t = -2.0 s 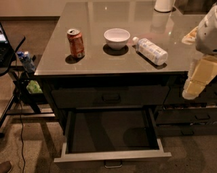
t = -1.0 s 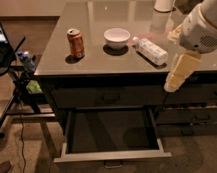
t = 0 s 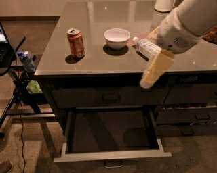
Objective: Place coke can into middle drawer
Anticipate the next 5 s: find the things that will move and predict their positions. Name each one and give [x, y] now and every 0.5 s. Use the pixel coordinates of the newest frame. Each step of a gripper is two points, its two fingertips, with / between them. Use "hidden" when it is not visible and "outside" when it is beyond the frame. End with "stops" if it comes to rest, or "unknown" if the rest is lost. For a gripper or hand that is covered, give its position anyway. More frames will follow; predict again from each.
robot gripper: [144, 85]/[148, 38] [127, 81]/[132, 39] [119, 78]/[125, 38] [110, 73]/[118, 37] [101, 66]/[108, 34] [97, 65]/[105, 34] [90, 62]/[97, 32] [86, 60]/[93, 32] [82, 59]/[88, 32] [78, 60]/[84, 34] [73, 61]/[80, 34]

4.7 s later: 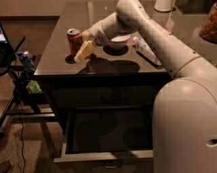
red coke can: [76, 43] [74, 44] [72, 44] [70, 45] [69, 46] [70, 47] [72, 52] [74, 57] [76, 57] [78, 64] [80, 76]
robot gripper: [77, 60]/[82, 34] [72, 61]/[79, 34] [69, 60]/[77, 35] [68, 56]/[73, 39] [67, 55]/[72, 41] [68, 56]/[73, 42] [70, 62]/[75, 47] [72, 67]/[78, 51] [74, 68]/[80, 51] [75, 75]/[83, 58] [76, 87]/[85, 69]

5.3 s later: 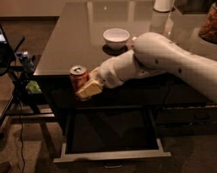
red coke can: [81, 83] [82, 94] [84, 105] [85, 112] [85, 113] [86, 125] [87, 129] [88, 128] [88, 131] [89, 132] [89, 133]
robot gripper: [77, 94]/[86, 76] [78, 104]/[87, 88] [79, 114]/[89, 99] [80, 121]/[90, 107] [80, 122]/[90, 108] [79, 133]/[90, 120] [79, 137]/[91, 125] [81, 135]/[91, 124] [80, 138]/[91, 128] [82, 138]/[92, 129] [82, 139]/[93, 130]

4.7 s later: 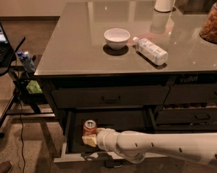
red coke can: [90, 132] [89, 133] [89, 133] [89, 133] [89, 133] [90, 131] [90, 130] [91, 129] [92, 129] [93, 128] [94, 130]
robot gripper: [82, 138]/[93, 129] [82, 139]/[93, 131] [82, 139]/[93, 131] [82, 139]/[93, 131] [83, 139]/[93, 131] [83, 137]/[94, 130] [84, 135]/[94, 128] [85, 134]/[95, 127] [86, 134]/[96, 127] [87, 134]/[97, 126] [88, 135]/[98, 128]

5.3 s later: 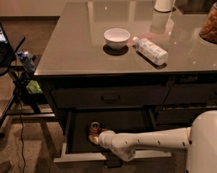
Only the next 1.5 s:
robot gripper: [89, 137]/[100, 129] [89, 137]/[100, 129] [87, 139]/[103, 128] [84, 142]/[108, 126]

